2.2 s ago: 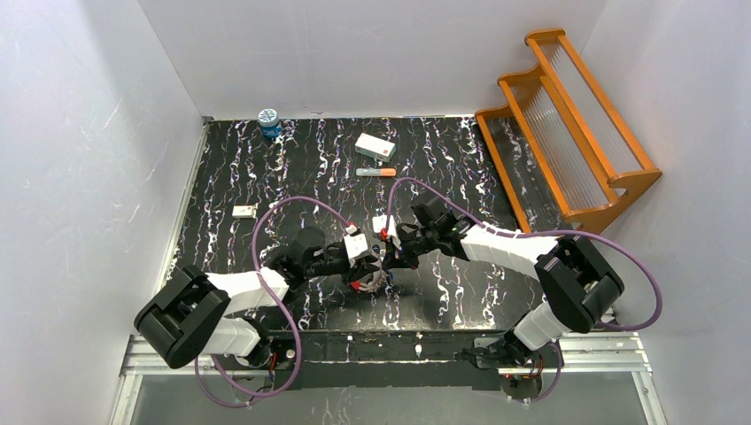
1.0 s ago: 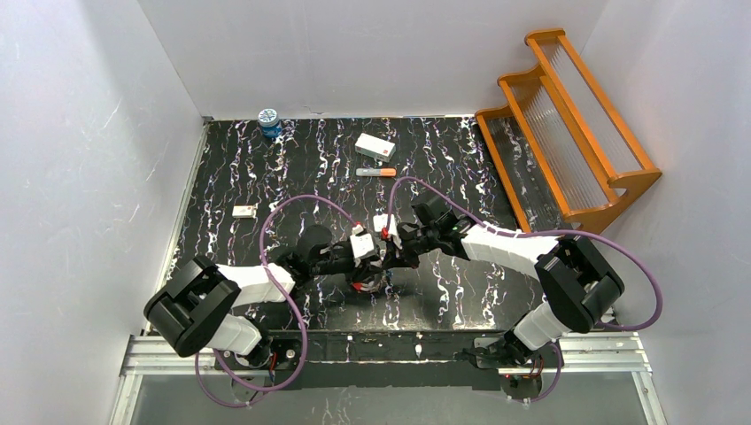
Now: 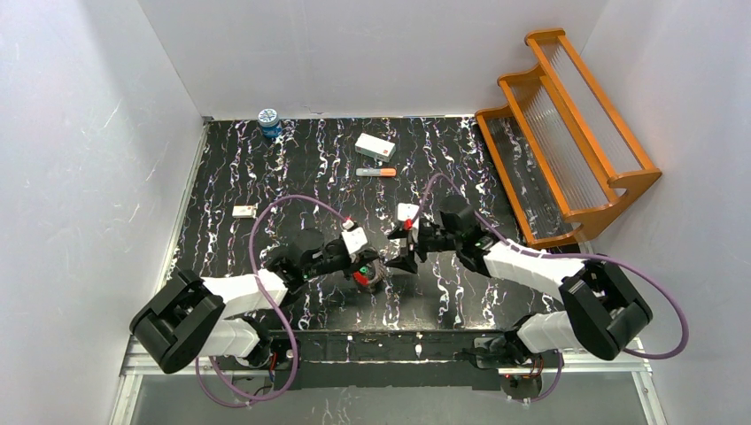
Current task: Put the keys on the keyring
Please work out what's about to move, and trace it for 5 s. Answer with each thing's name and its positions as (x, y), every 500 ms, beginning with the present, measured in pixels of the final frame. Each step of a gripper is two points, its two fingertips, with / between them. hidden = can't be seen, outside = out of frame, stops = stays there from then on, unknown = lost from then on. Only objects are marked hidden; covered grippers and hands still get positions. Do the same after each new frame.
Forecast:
robot's left gripper: (379, 255)/(379, 255) (378, 253)/(378, 253) (379, 254)/(379, 254) (379, 254)/(379, 254) (378, 254)/(378, 254) (378, 253)/(378, 253) (378, 253)/(378, 253) (377, 251)/(377, 251) (370, 241)/(376, 253) (376, 253)/(380, 263) (386, 267)/(388, 273)
robot's right gripper: (385, 264)/(387, 238) (388, 258)/(388, 241) (381, 253)/(380, 246) (382, 255)/(381, 252) (384, 255)/(383, 252) (388, 250)/(389, 244) (382, 257)/(382, 239) (376, 251)/(376, 251) (382, 253)/(382, 253) (393, 267)/(393, 267) (391, 268)/(391, 268)

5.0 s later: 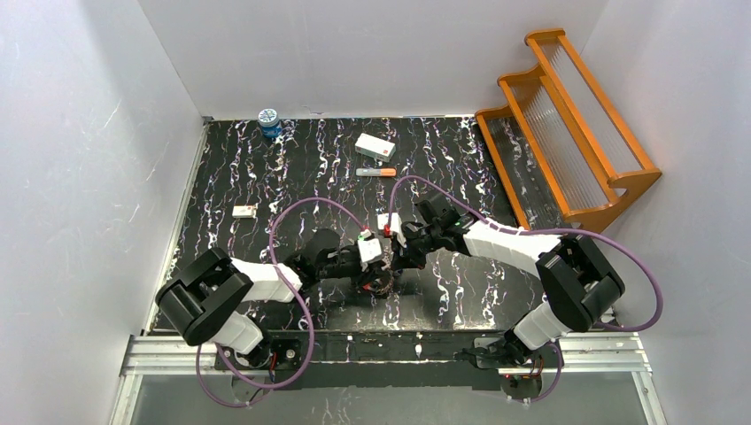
robot's left gripper: (387, 267)/(389, 273) (392, 268)/(392, 268) (384, 267)/(384, 267) (381, 263)/(381, 263) (381, 262)/(381, 262) (381, 261)/(381, 261) (381, 260)/(381, 260) (381, 259)/(381, 259) (381, 258)/(381, 258) (377, 254)/(380, 260) (374, 252)/(381, 266)
robot's right gripper: (391, 268)/(391, 268) (391, 268)/(391, 268) (393, 261)/(395, 240) (391, 270)/(390, 255) (386, 268)/(384, 252) (384, 260)/(384, 260) (384, 267)/(384, 267) (386, 270)/(386, 256) (381, 260)/(381, 254) (382, 258)/(382, 258) (391, 264)/(391, 264)

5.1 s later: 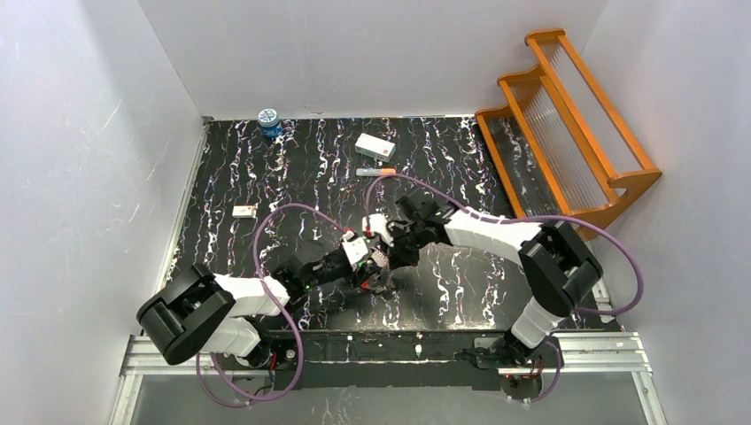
robot's left gripper: (376, 253)/(382, 266) (380, 264)/(383, 272) (373, 266)/(376, 274) (375, 268)/(377, 271) (380, 267)/(380, 267) (376, 262)/(376, 262) (375, 253)/(375, 253) (375, 252)/(375, 252) (373, 252)/(373, 252) (375, 261)/(375, 261) (375, 261)/(375, 261)
robot's right gripper: (390, 268)/(390, 268) (392, 274)/(392, 274) (384, 271)/(384, 271) (382, 270)/(382, 270) (381, 270)/(381, 270) (388, 266)/(391, 247) (390, 256)/(391, 243) (385, 256)/(384, 245) (381, 248)/(382, 236) (383, 251)/(383, 242) (382, 258)/(382, 251)

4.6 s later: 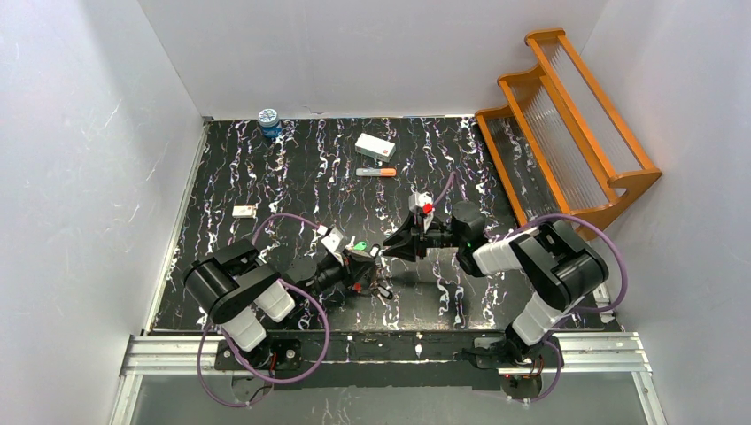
robot's right gripper: (383, 252)/(383, 243) (382, 260)/(382, 253) (377, 260)/(377, 257) (375, 261)/(375, 261) (376, 258)/(376, 258) (383, 280)/(383, 280) (382, 275)/(382, 275) (381, 274)/(381, 274) (379, 272)/(379, 272) (386, 252)/(387, 242) (382, 263)/(380, 252)

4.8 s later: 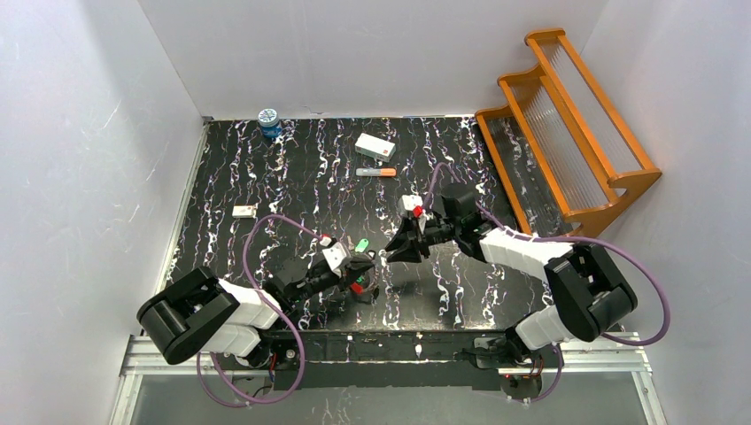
robot's left gripper: (373, 263)/(373, 263) (374, 262)/(374, 262) (373, 262)/(373, 262) (372, 261)/(372, 262) (355, 245)/(369, 263) (353, 254)/(365, 270) (369, 267)/(372, 275) (376, 272)/(376, 272) (373, 268)/(373, 268) (368, 260)/(368, 260) (368, 258)/(368, 258)
robot's right gripper: (386, 260)/(385, 250) (377, 263)/(375, 253) (375, 262)/(373, 255) (374, 261)/(374, 261) (373, 260)/(373, 260) (379, 276)/(379, 276) (378, 273)/(378, 273) (376, 273)/(376, 273) (379, 268)/(380, 255) (377, 263)/(375, 251) (374, 263)/(373, 258)

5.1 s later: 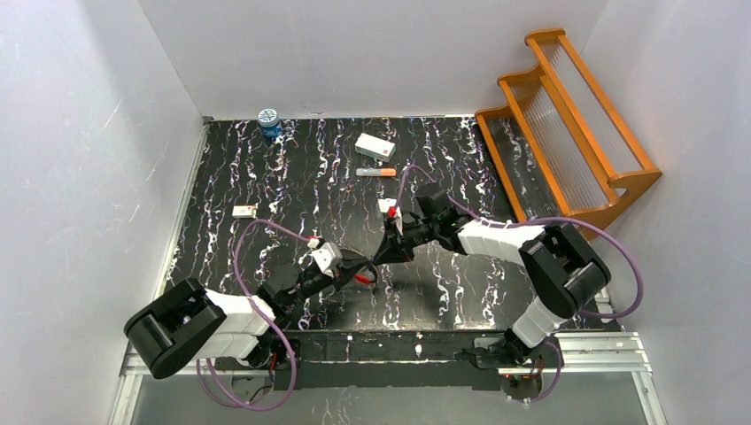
metal keyring with coloured key tags: (360, 269) (367, 274) (370, 275) (370, 275) (366, 275) (363, 274) (364, 280) (364, 285) (364, 285) (361, 287) (366, 280)
robot's left gripper: (368, 259)/(368, 259) (368, 258)/(368, 258) (367, 257)/(367, 257) (367, 257)/(367, 257) (367, 257)/(367, 257) (358, 245)/(370, 260) (364, 255)/(371, 267) (374, 270)/(375, 271) (376, 270)/(377, 271) (375, 267)/(375, 267) (366, 257)/(366, 257)
robot's right gripper: (373, 263)/(373, 261) (371, 266)/(371, 265) (375, 256)/(376, 243) (371, 263)/(369, 250) (368, 260)/(368, 260) (372, 258)/(372, 258) (376, 271)/(376, 271) (377, 272)/(377, 272) (378, 272)/(378, 272) (377, 273)/(376, 265) (379, 259)/(378, 245)

